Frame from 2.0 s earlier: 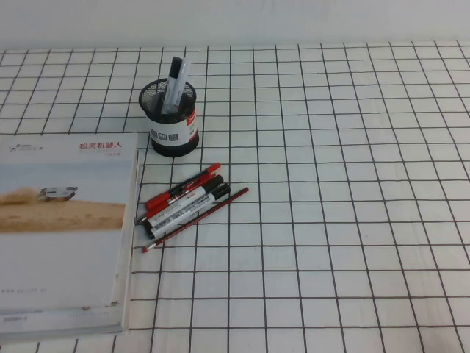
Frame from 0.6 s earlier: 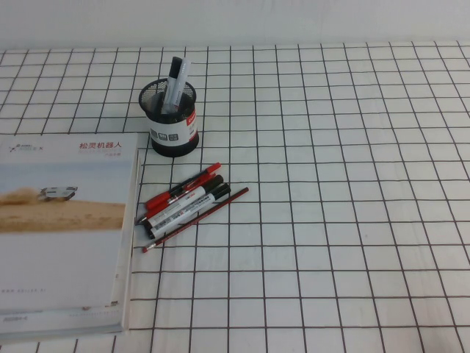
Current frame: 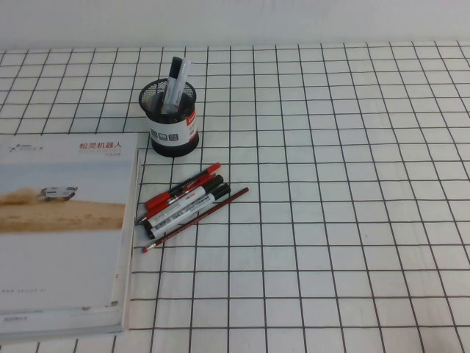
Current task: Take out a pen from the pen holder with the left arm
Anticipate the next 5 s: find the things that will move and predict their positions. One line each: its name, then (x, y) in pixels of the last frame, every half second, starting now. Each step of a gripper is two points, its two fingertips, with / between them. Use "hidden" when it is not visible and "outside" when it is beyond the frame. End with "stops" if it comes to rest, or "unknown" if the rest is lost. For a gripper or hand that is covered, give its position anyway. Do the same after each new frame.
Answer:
black robot gripper: outside outside outside outside (98, 60)/(107, 61) (133, 124)/(142, 126) (139, 136)/(172, 142) (156, 102)/(185, 106) (158, 86)/(189, 89) stops

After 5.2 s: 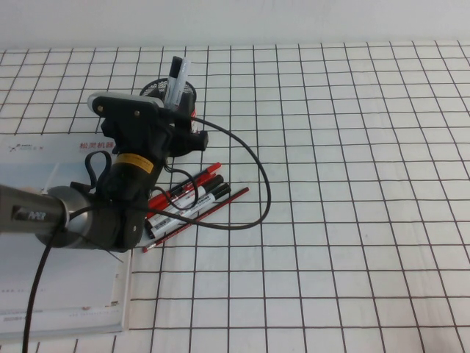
grey translucent pen: (167, 110) (168, 110) (168, 110) (168, 110) (169, 110) (170, 110) (170, 110) (168, 107) (166, 101) (164, 78) (163, 71)
black robot gripper: (158, 90)/(187, 93) (159, 91)/(186, 94) (162, 91)/(184, 94) (161, 90)/(179, 94) (163, 91)/(182, 95) (167, 92)/(184, 95) (168, 90)/(182, 93) (166, 76)/(178, 80) (162, 59)/(173, 62) (154, 30)/(166, 33) (156, 29)/(167, 31)

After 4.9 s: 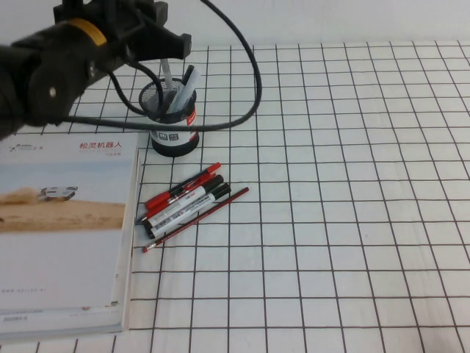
grey translucent pen: (164, 57) (158, 126) (176, 185) (199, 184) (189, 193) (196, 214) (197, 231) (198, 228) (199, 225) (202, 221) (202, 220)
black robot gripper: (154, 15)/(165, 17) (163, 85)/(174, 88) (195, 144)/(206, 149) (219, 142)/(231, 148) (211, 151)/(224, 157) (220, 174)/(232, 179) (222, 196)/(233, 202) (228, 196)/(237, 202) (233, 195)/(244, 201) (238, 194)/(253, 201) (225, 165)/(239, 172)

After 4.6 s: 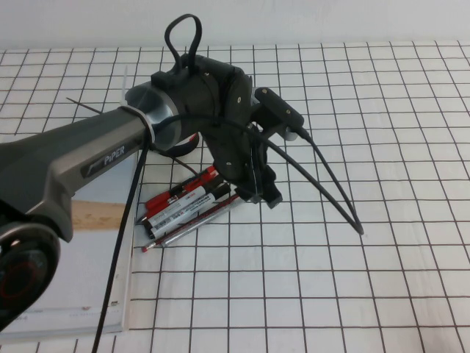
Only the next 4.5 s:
black robot gripper: (239, 194)/(255, 201) (222, 158)/(235, 164) (204, 122)/(215, 127) (161, 178)/(171, 184) (136, 230)/(145, 237) (69, 227)/(79, 235) outside outside outside outside

